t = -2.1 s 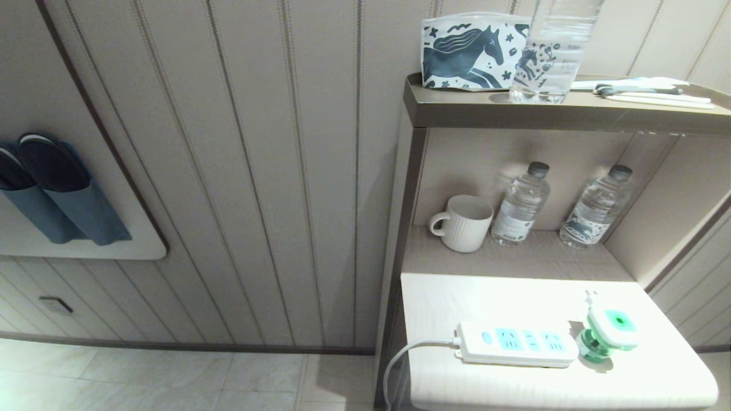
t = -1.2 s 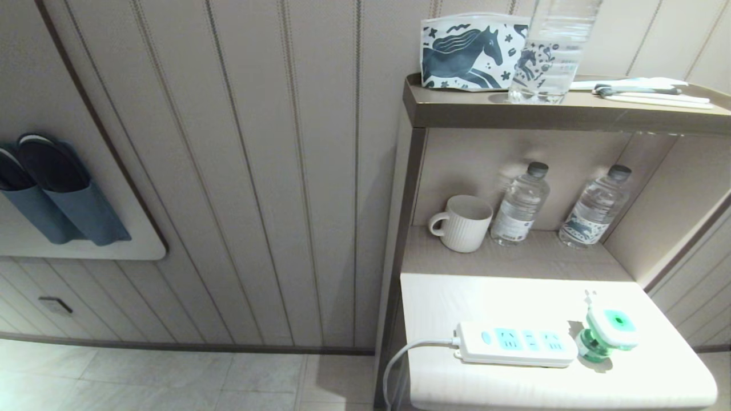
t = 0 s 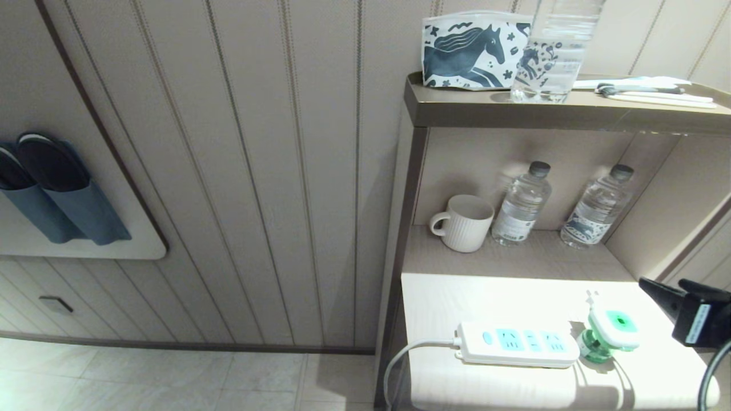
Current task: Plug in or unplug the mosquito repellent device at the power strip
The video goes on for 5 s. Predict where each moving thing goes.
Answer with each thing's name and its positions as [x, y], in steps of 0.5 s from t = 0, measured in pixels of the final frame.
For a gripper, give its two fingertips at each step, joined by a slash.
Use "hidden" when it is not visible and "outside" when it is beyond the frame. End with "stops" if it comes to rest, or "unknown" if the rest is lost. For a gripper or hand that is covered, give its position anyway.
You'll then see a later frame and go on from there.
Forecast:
robot's right gripper: [635, 282]/[675, 284] [608, 284]/[672, 288] [585, 292]/[652, 299] [571, 305]/[638, 313] [566, 312]/[634, 320] [562, 319]/[629, 326] [556, 309]/[621, 317] [549, 307]/[613, 314] [547, 311]/[609, 318] [558, 296]/[623, 304] [562, 292]/[628, 301]

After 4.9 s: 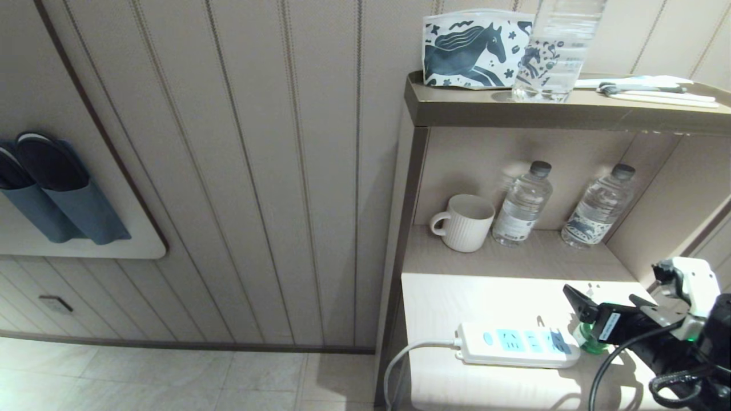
robot's right gripper: [561, 292]/[627, 301] [561, 302]/[627, 310] [560, 304]/[626, 312] [553, 311]/[618, 317] [545, 310]/[608, 316] [542, 298]/[603, 303] [544, 294]/[606, 300] [545, 298]/[607, 304] [545, 300]/[608, 306] [548, 307]/[612, 312] [543, 308]/[606, 313]

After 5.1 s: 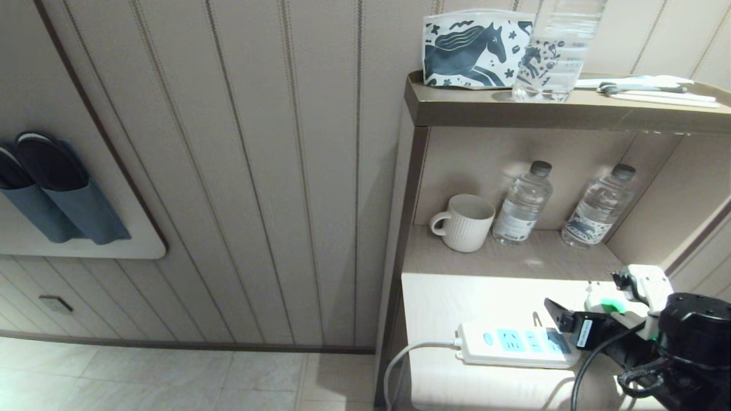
green and white mosquito repellent device: [604, 322] [600, 317] [596, 312] [609, 309] [621, 307] [634, 306] [647, 317] [660, 329] [671, 340] [673, 347] [667, 357]
robot's right gripper: [543, 306]/[605, 311] [540, 291]/[601, 297] [539, 284]/[598, 290] [552, 287]/[586, 290] [557, 283]/[590, 286] [598, 286]/[637, 292] [640, 285]/[680, 296] [639, 299]/[681, 311] [626, 313]/[665, 324] [626, 322]/[666, 335] [608, 333]/[646, 337]

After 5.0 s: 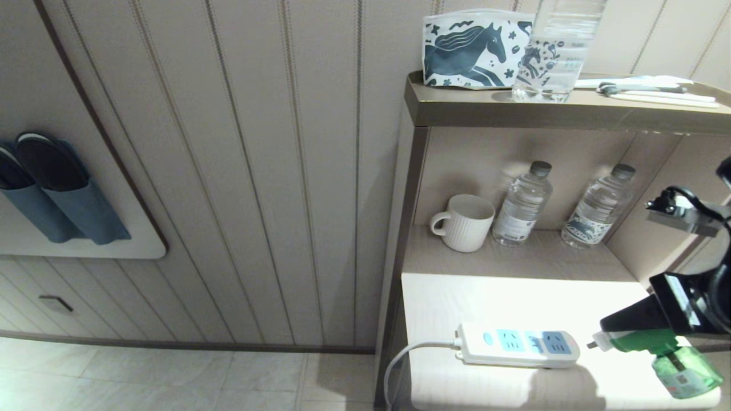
green and white mosquito repellent device: [667, 357] [646, 335] [605, 336] [594, 336] [609, 337] [640, 342] [629, 353] [640, 371] [640, 365] [628, 358] [605, 345]
robot's right gripper: [608, 333]/[646, 337] [588, 320]/[628, 313] [553, 325]/[596, 322] [547, 324]/[590, 324] [560, 324]/[605, 324] [591, 329]/[639, 326] [572, 332]/[617, 328] [593, 366]/[640, 363] [588, 348]/[636, 348] [582, 345]/[630, 344] [558, 333]/[602, 332]

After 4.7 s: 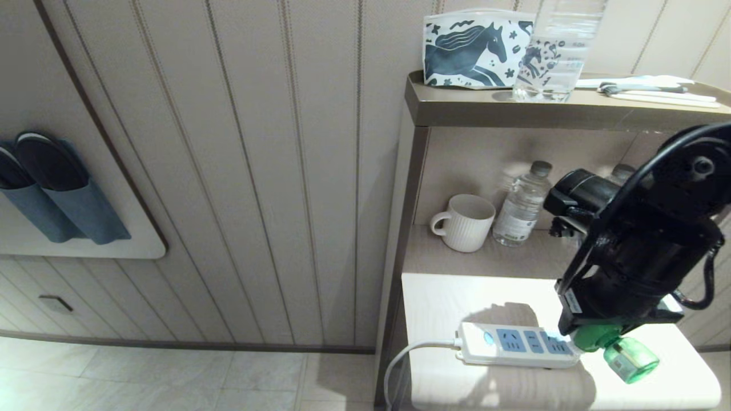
green and white mosquito repellent device: [614, 351] [597, 341] [603, 349] [603, 351] [602, 352] [601, 351] [603, 350] [600, 352] stops
robot's right gripper: [568, 336]/[613, 336] [553, 328]/[596, 328] [559, 335]/[603, 336] [557, 341]/[602, 344] [555, 333]/[601, 338] [556, 334]/[603, 340] [560, 333]/[607, 340] [556, 334]/[603, 340] [554, 332]/[600, 338] [555, 335]/[602, 341] [551, 329]/[597, 335]

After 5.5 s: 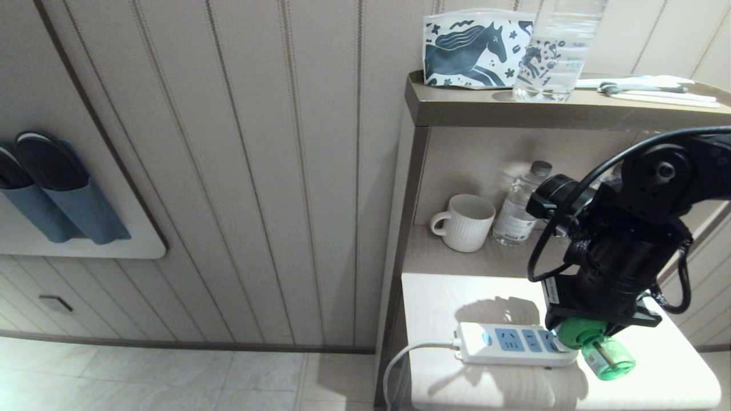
green and white mosquito repellent device: [594, 347] [584, 342] [575, 337] [574, 342] stops
robot's right gripper: [553, 331]/[599, 337] [545, 326]/[590, 332] [537, 321]/[580, 327] [540, 332]/[583, 338] [538, 337]/[580, 342] [537, 333]/[580, 339] [538, 330]/[581, 335] [537, 329]/[580, 334] [537, 329]/[580, 335] [530, 330]/[588, 338] [523, 325]/[595, 335]

